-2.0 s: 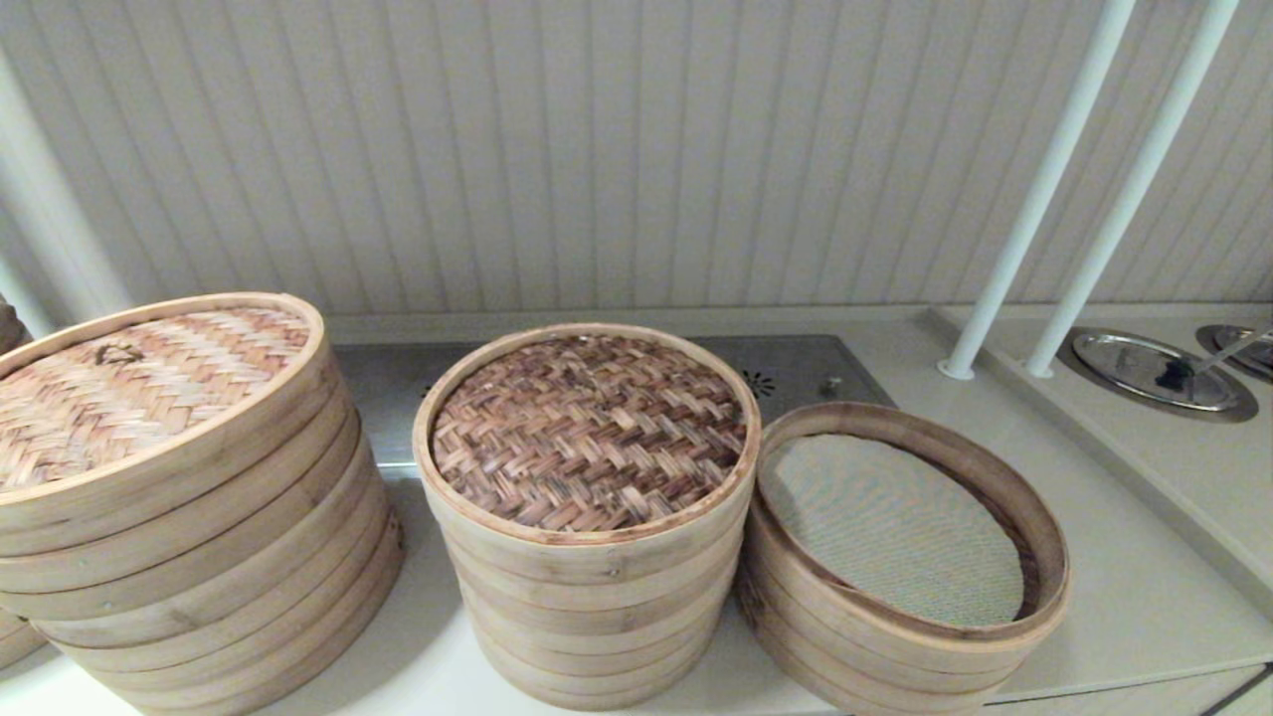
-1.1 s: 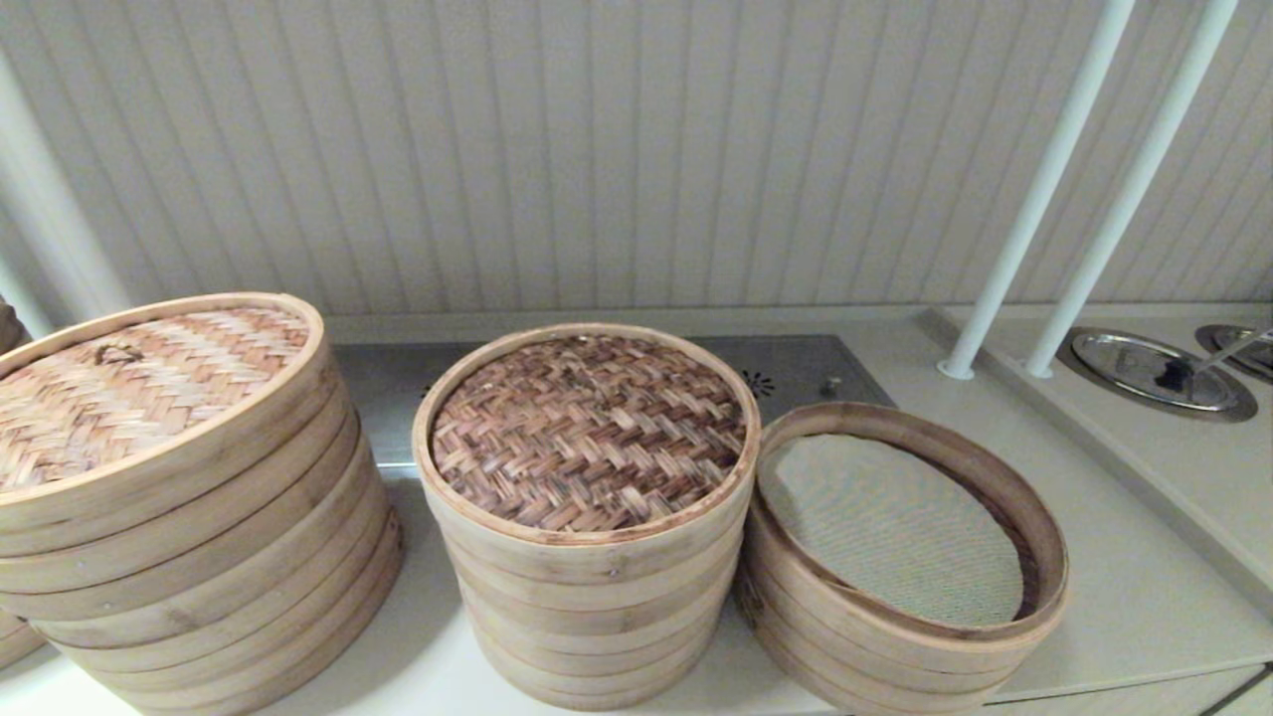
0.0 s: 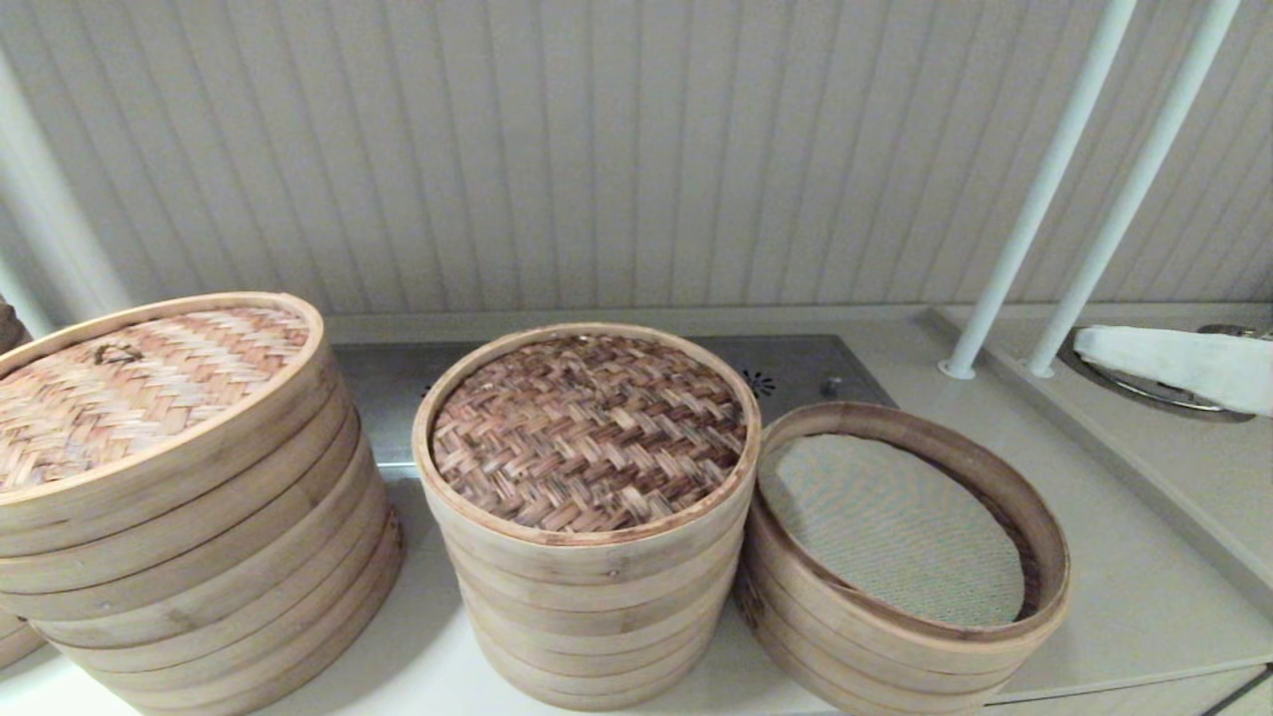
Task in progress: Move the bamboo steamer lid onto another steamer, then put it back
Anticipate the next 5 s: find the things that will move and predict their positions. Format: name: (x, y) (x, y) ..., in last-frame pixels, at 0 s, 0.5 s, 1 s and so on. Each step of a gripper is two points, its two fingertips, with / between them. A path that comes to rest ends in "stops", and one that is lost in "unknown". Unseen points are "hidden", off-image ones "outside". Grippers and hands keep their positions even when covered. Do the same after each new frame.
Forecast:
dark woven bamboo steamer lid: (587, 450) (587, 450) (587, 450) (587, 450) (587, 450) (587, 449) (590, 448) (592, 446) (599, 427) (652, 404) (753, 396)
robot's right gripper: (1054, 343)/(1056, 342) (754, 327)/(758, 326) (604, 360)/(654, 345) (555, 389)/(636, 361) (547, 402)/(641, 363) (563, 396)/(624, 370) (590, 389)/(594, 387) (590, 384)/(594, 383) (595, 341)/(600, 339) (613, 319)/(617, 318) (711, 309)/(715, 308)

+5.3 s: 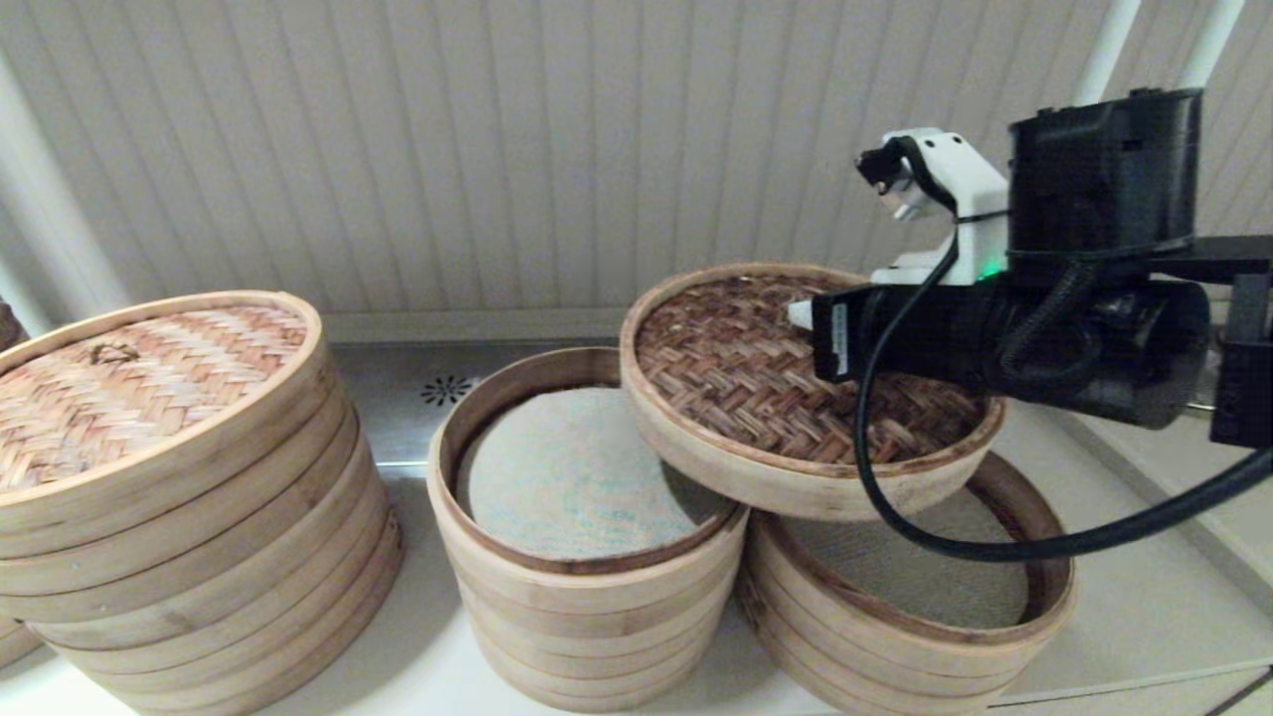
dark woven bamboo steamer lid: (808, 392) (952, 424) (1006, 483) (983, 496) (960, 509) (941, 516) (931, 513) stops
robot's right gripper: (789, 308)/(793, 307) (933, 332)/(937, 331) (980, 391)/(984, 391) (959, 423)/(963, 422) (933, 427)/(937, 427) (920, 444)/(924, 443) (907, 442)/(911, 441) (893, 441)/(913, 439) (895, 421)/(964, 412) (1067, 439)/(1134, 432) outside

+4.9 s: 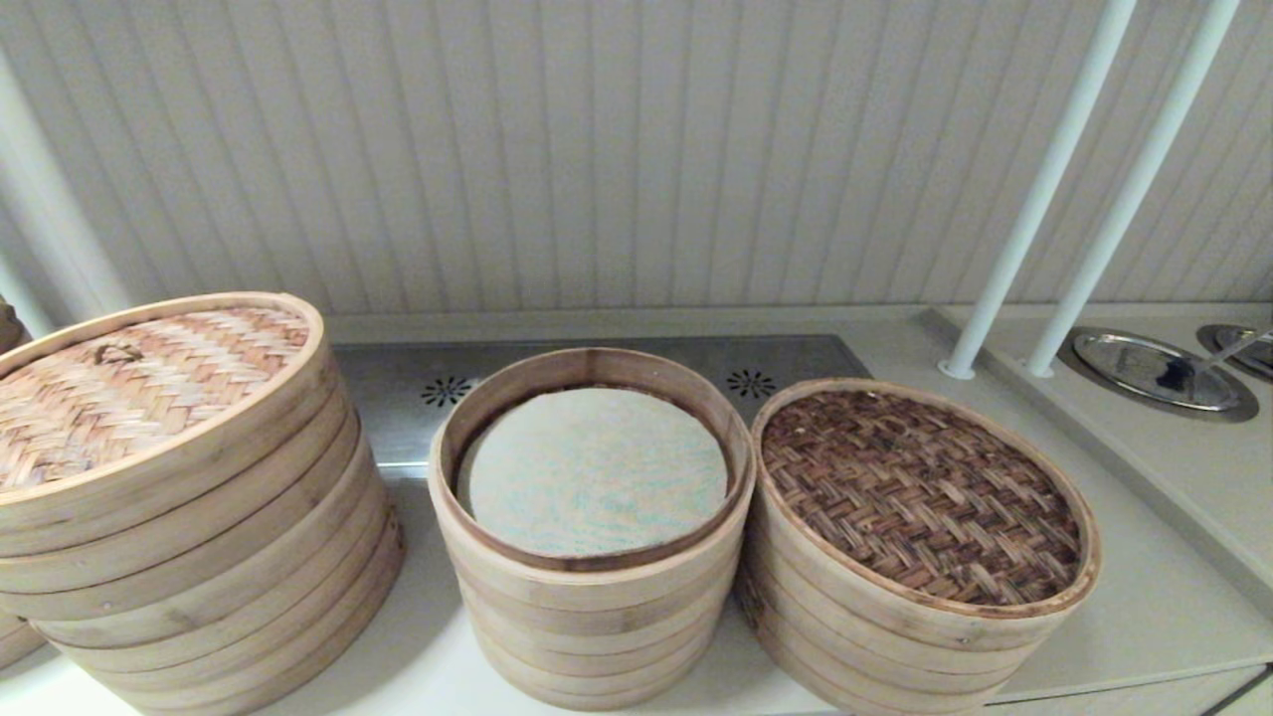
robot's right gripper: outside outside outside outside outside outside outside outside (1122, 410)/(1126, 409) (931, 395)/(974, 389) (868, 424)/(943, 412)

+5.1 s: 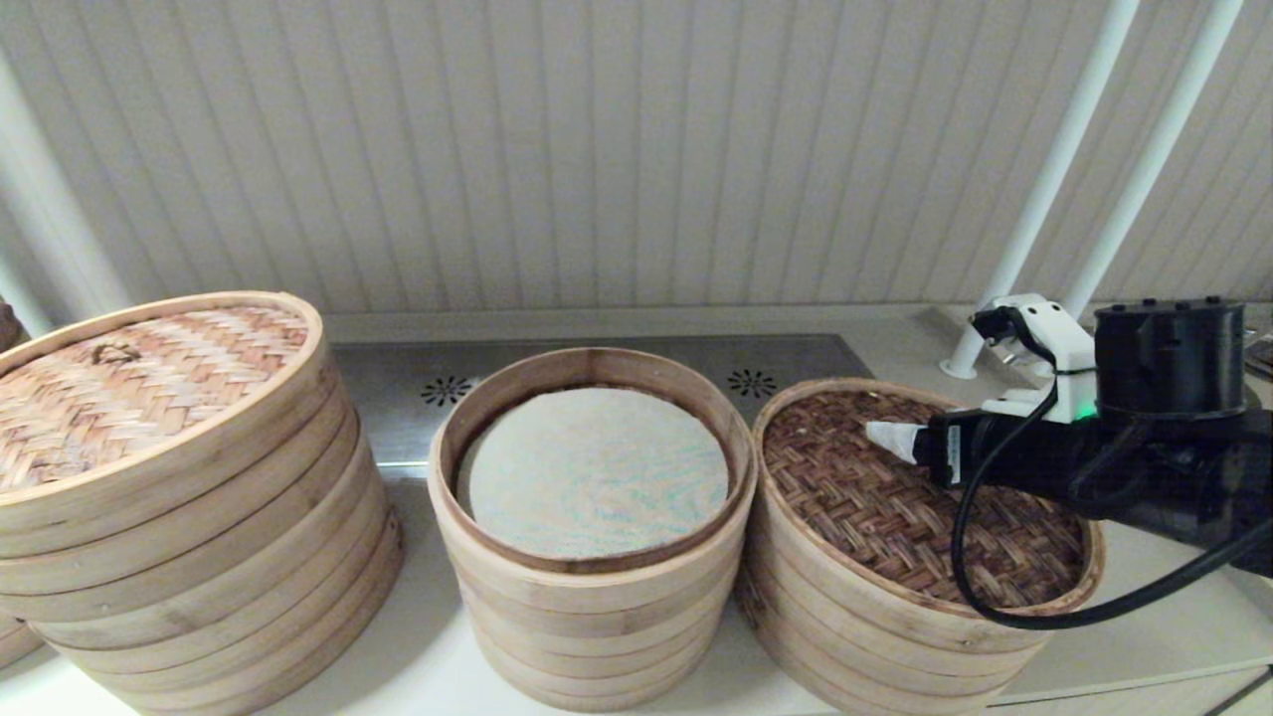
dark woven bamboo steamer lid: (923, 511) (923, 511) (929, 508) (936, 504) (950, 495) (982, 461) (978, 413) (895, 389) (751, 407) (689, 418) (640, 428)
robot's right gripper: (865, 427)/(943, 414) (862, 441)/(938, 428) (896, 434)/(901, 433) (901, 431)/(905, 430) (921, 403)/(926, 403) (949, 366)/(954, 365) (944, 292)/(950, 292) (850, 274)/(855, 274) (711, 299)/(716, 298) (647, 294)/(653, 293) (592, 326)/(597, 325)

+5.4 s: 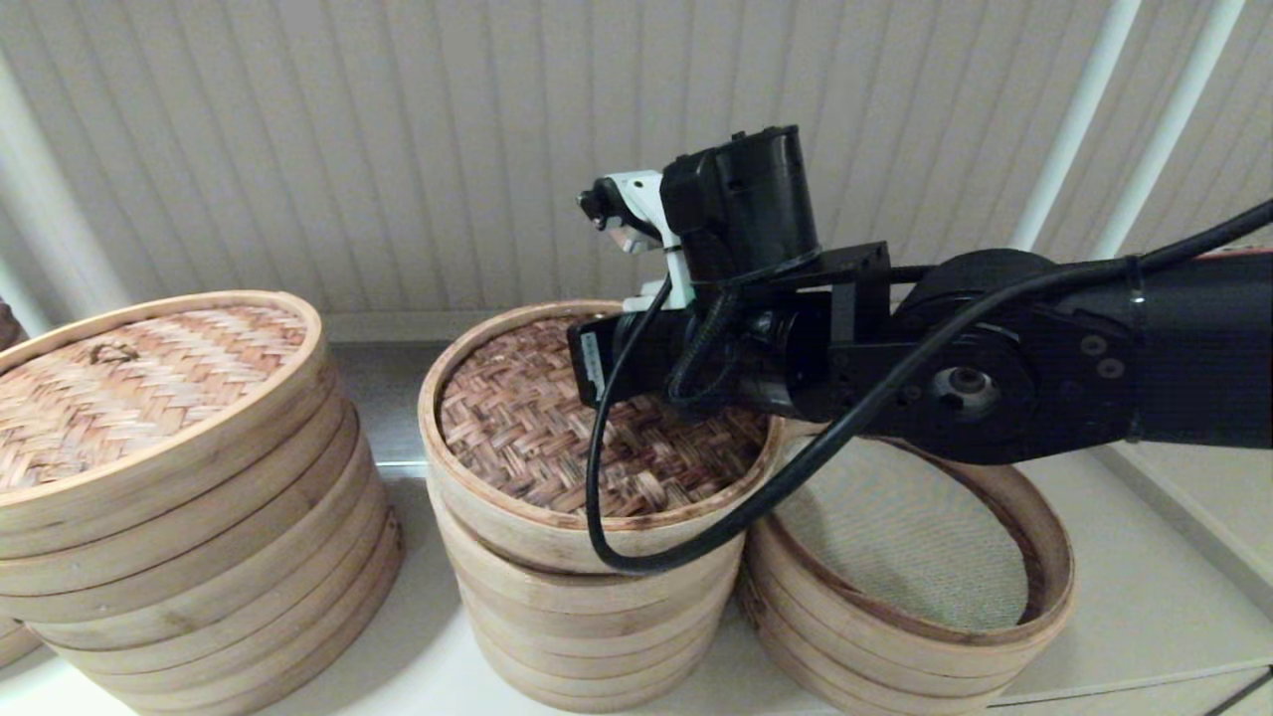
robot's right gripper: (579, 341)/(584, 339) (569, 344)/(575, 342) (565, 347)/(570, 345) (573, 370)/(578, 368) (584, 364)/(589, 362) (582, 353)/(587, 351) (553, 353)/(608, 335) (553, 328)/(643, 303) (726, 298)/(785, 285) (1067, 345)/(1071, 344) outside

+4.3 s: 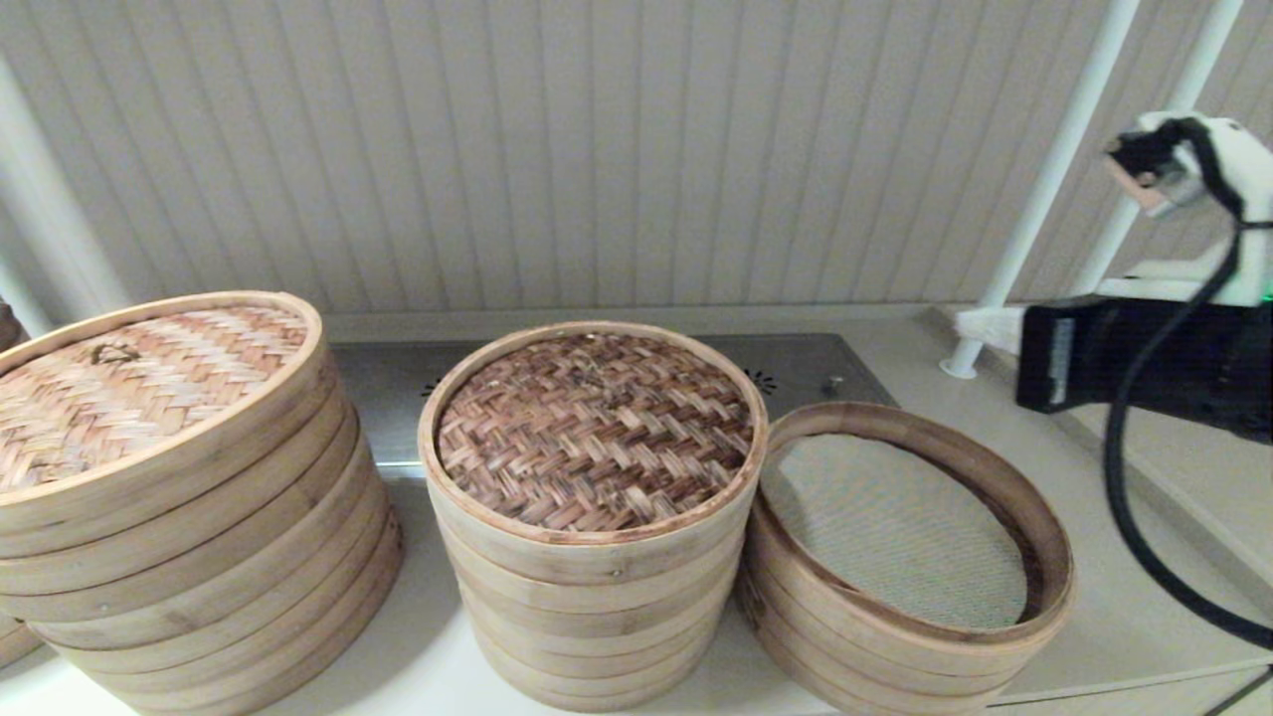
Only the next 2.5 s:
robot's right gripper: (952, 320)/(956, 319) (1238, 469)/(1243, 469) outside outside outside outside

